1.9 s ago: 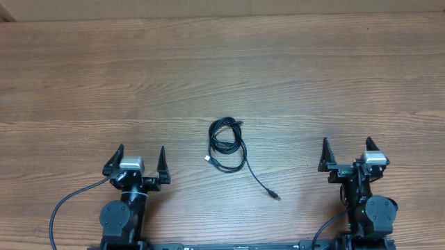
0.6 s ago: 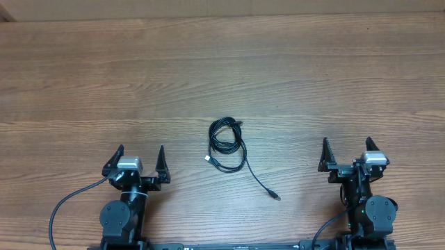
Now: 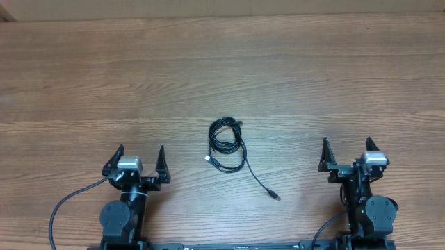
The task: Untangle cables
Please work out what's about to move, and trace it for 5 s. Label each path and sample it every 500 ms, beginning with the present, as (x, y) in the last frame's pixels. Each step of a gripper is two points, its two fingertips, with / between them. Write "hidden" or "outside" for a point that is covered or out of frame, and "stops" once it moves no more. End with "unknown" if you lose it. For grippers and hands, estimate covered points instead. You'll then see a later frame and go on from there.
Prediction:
tangled black cable bundle: (227, 144) (227, 144) (227, 144) (227, 144) (227, 144) (227, 144) (227, 144) (227, 144) (227, 144) (227, 143) (223, 134)
robot's left gripper: (124, 147)/(161, 147) (124, 146)/(161, 147) (124, 144)/(161, 146) (123, 137)/(163, 143) (162, 119)/(193, 128) (190, 128)/(208, 127) (206, 136)/(227, 140) (203, 127)/(218, 129) (213, 128)/(220, 131) (209, 123)/(209, 123) (189, 114)/(189, 114)

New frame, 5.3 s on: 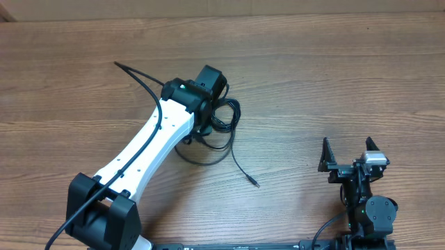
tangled black cable bundle: (221, 129) (221, 129) (221, 129) (220, 133) (219, 132) (207, 126) (188, 127) (179, 130) (186, 129) (192, 132) (207, 129)
robot's left gripper: (174, 134)/(194, 129) (187, 101)/(219, 103) (203, 104)/(224, 111) (215, 117)/(215, 117) (214, 123)/(214, 123) (193, 99)/(193, 99) (159, 106)/(159, 106) (160, 117)/(160, 117) (164, 113)/(164, 113) (170, 122)/(170, 122) (186, 123)/(186, 123)
robot's right gripper: (327, 140)/(366, 139) (327, 140)/(366, 139) (327, 140)/(366, 139) (327, 140)/(366, 139) (327, 140)/(366, 139) (327, 140)/(366, 139) (327, 140)/(366, 139) (324, 140)/(360, 139) (301, 153)/(309, 151) (292, 159)/(301, 153) (277, 144)/(282, 133)

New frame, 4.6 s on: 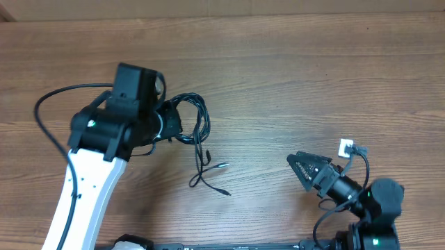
tangled black cable bundle: (195, 132) (209, 128) (216, 131) (216, 135) (221, 137) (236, 139) (248, 137) (251, 135) (236, 131) (222, 129) (232, 138)
robot's left gripper: (174, 122)/(174, 122) (189, 121)/(189, 121) (196, 125)/(196, 125) (192, 127)/(193, 127) (196, 121)/(197, 121) (213, 126)/(213, 127) (243, 139)/(243, 139) (252, 143)/(252, 143) (224, 126)/(224, 126) (210, 134)/(210, 134) (222, 136)/(222, 136)
robot's right gripper: (289, 158)/(297, 154) (267, 149)/(270, 137) (216, 167)/(225, 152) (214, 165)/(214, 165) (214, 163)/(214, 163) (235, 139)/(235, 139) (244, 132)/(244, 132) (246, 127)/(248, 131) (240, 129)/(248, 138) (242, 127)/(249, 135) (246, 123)/(246, 131)

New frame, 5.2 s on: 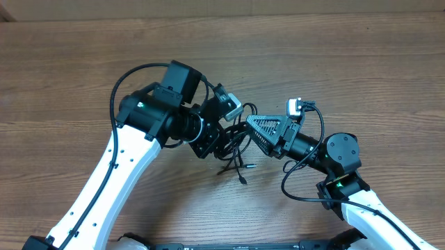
tangled black cable bundle: (236, 141) (247, 149) (253, 149) (269, 150) (265, 173) (258, 132) (254, 102) (254, 95) (261, 90) (259, 87) (225, 95)
robot's left gripper: (228, 140)/(228, 141) (241, 152)/(241, 152) (244, 162)/(244, 162) (246, 178)/(246, 178) (240, 187)/(240, 187) (250, 141)/(250, 141) (235, 104)/(235, 104) (237, 103)/(237, 103) (249, 113)/(250, 113) (258, 76)/(258, 77) (206, 69)/(206, 69)
robot's right gripper: (248, 119)/(246, 127) (251, 114)/(249, 120) (265, 103)/(264, 104) (308, 91)/(308, 96) (336, 94)/(340, 106) (320, 106)/(327, 120) (303, 119)/(310, 134) (282, 105)/(287, 118) (273, 87)/(273, 101) (244, 117)/(254, 128) (253, 135)/(267, 144)

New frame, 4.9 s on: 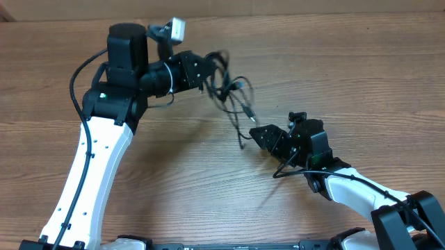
tangled black cable bundle: (227, 89) (216, 120) (219, 124) (221, 127) (224, 127) (231, 131) (235, 133) (237, 134) (239, 134) (230, 134) (209, 134)
robot's left gripper: (212, 65)/(212, 65) (205, 100)/(205, 100) (207, 113)/(208, 112) (210, 117)/(210, 117) (214, 118)/(214, 118) (222, 126)/(222, 126) (228, 131)/(228, 131) (232, 133)/(232, 132) (236, 136)/(236, 136) (238, 131)/(238, 130) (201, 117)/(201, 117)
robot's right gripper: (253, 133)/(266, 142) (254, 139)/(275, 151) (254, 138)/(275, 149) (261, 121)/(280, 129) (233, 146)/(251, 147) (227, 149)/(247, 147) (230, 142)/(248, 141) (240, 137)/(254, 137) (239, 133)/(249, 133) (241, 135)/(241, 135) (224, 162)/(224, 162)

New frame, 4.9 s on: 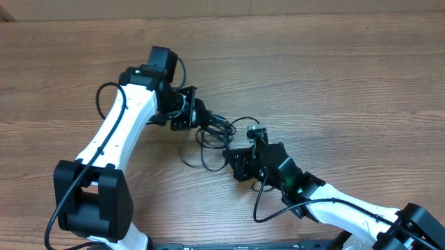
tangled black cable bundle: (214, 134) (191, 132) (198, 136) (206, 140) (215, 144) (221, 144) (225, 144) (211, 125) (198, 109) (206, 117) (215, 121)
robot's left gripper: (207, 119)/(207, 118) (180, 114)/(180, 113) (186, 118)/(186, 117) (201, 122)/(201, 122) (214, 128)/(214, 128) (227, 132)/(227, 132) (229, 134)/(229, 134) (210, 93)/(210, 93) (188, 87)/(188, 87) (200, 104)/(202, 102) (221, 119)/(221, 119)
robot's right gripper: (225, 155)/(225, 155) (220, 189)/(220, 189) (215, 163)/(232, 161) (214, 151)/(222, 153) (220, 145)/(228, 149) (230, 140)/(236, 143) (235, 141)/(235, 141) (205, 184)/(205, 184) (205, 203)/(216, 198) (209, 182)/(229, 181) (214, 181)/(235, 182)

